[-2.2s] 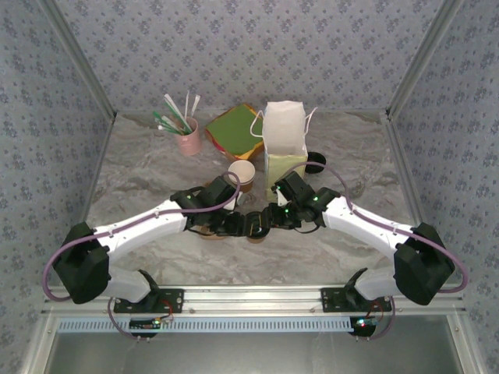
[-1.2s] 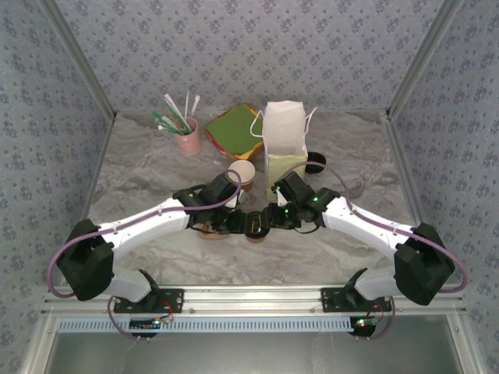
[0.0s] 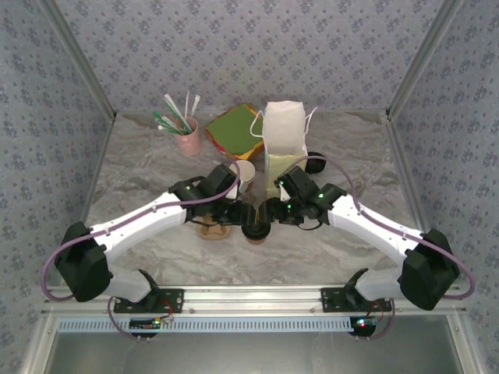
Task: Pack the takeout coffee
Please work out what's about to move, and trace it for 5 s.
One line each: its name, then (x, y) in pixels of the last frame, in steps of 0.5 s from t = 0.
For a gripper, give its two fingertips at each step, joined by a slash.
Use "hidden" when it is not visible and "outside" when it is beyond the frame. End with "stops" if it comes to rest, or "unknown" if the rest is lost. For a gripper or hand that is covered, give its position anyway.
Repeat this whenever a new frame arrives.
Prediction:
brown pulp cup carrier: (215, 209) (215, 209) (215, 209) (214, 209) (206, 210) (202, 212) (199, 214) stops
brown pulp cup carrier: (215, 210) (215, 210) (215, 210) (214, 211) (206, 212) (202, 213) (199, 215) stops
robot's left gripper: (241, 221)/(253, 220) (209, 206)/(236, 202) (190, 221)/(207, 217) (193, 226)/(205, 224) (193, 227)/(198, 226) (179, 238)/(189, 234) (179, 236)/(188, 231) (180, 238)/(190, 233) stops
robot's right gripper: (261, 217)/(277, 219) (260, 207)/(287, 209) (252, 205)/(280, 205) (250, 208)/(278, 207) (238, 200)/(266, 197) (205, 203)/(221, 200) (205, 217)/(215, 216) (207, 222)/(216, 221) (208, 226)/(217, 225) stops

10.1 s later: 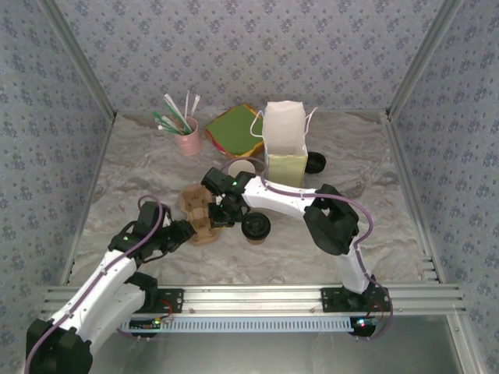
brown pulp cup carrier: (200, 214) (201, 213) (203, 212) (204, 212) (204, 212) (203, 210) (198, 206) stops
brown pulp cup carrier: (200, 216) (201, 215) (203, 214) (204, 213) (204, 213) (203, 212) (198, 207) stops
robot's left gripper: (186, 237)/(193, 231) (187, 233)/(193, 227) (188, 232)/(194, 226) (193, 228)/(198, 222) (193, 231)/(196, 227) (193, 228)/(193, 227) (190, 223)/(191, 223) (191, 220)/(191, 219) (190, 219)/(191, 219) (190, 219)/(191, 218) (187, 223)/(192, 215)
robot's right gripper: (216, 228)/(219, 227) (217, 227)/(220, 227) (217, 227)/(221, 227) (218, 228)/(222, 228) (218, 228)/(222, 227) (213, 226)/(223, 225) (209, 210)/(222, 208) (213, 212)/(225, 211) (214, 215)/(222, 215) (214, 214)/(219, 214) (215, 214)/(217, 214)

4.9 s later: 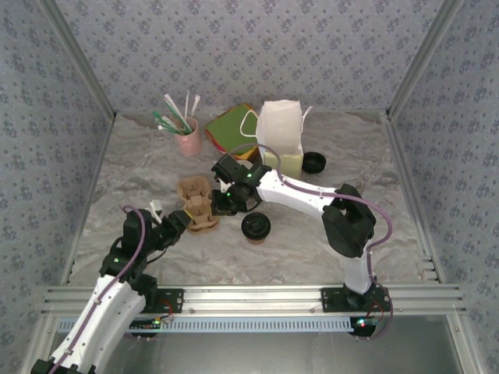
robot's left gripper: (188, 222)/(192, 216) (186, 227)/(193, 216) (182, 231)/(191, 219) (187, 226)/(196, 215) (185, 227)/(193, 216) (189, 226)/(196, 218) (187, 223)/(193, 215) (188, 227)/(193, 219) (189, 230)/(191, 227) (188, 221)/(189, 221) (187, 219)/(188, 218)
robot's right gripper: (215, 214)/(217, 214) (215, 214)/(215, 214) (217, 217)/(217, 217) (215, 217)/(216, 217) (215, 218)/(215, 218) (215, 218)/(215, 218) (215, 218)/(216, 218) (212, 225)/(218, 225) (212, 226)/(217, 226) (208, 219)/(222, 218) (205, 210)/(220, 210)

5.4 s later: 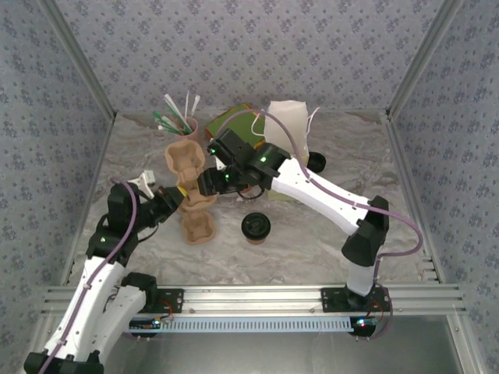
brown pulp cup carrier: (190, 176) (202, 168) (203, 168) (205, 168) (210, 165) (252, 141) (294, 116) (294, 112) (291, 122) (291, 134) (291, 138)
robot's left gripper: (184, 193)/(185, 192) (193, 185)/(194, 184) (194, 185)/(195, 185) (195, 185)/(196, 185) (192, 188)/(201, 182) (189, 175)/(205, 165) (200, 175)/(216, 166) (203, 178)/(219, 170) (203, 181)/(219, 173) (203, 182)/(220, 175) (206, 183)/(223, 175)
robot's right gripper: (204, 189)/(219, 186) (216, 180)/(229, 178) (218, 182)/(227, 182) (219, 186)/(223, 186) (223, 182)/(224, 182) (257, 157)/(258, 157) (305, 138)/(307, 138) (304, 125)/(306, 125) (298, 129)/(299, 129) (298, 137)/(300, 138) (296, 141)/(298, 141)

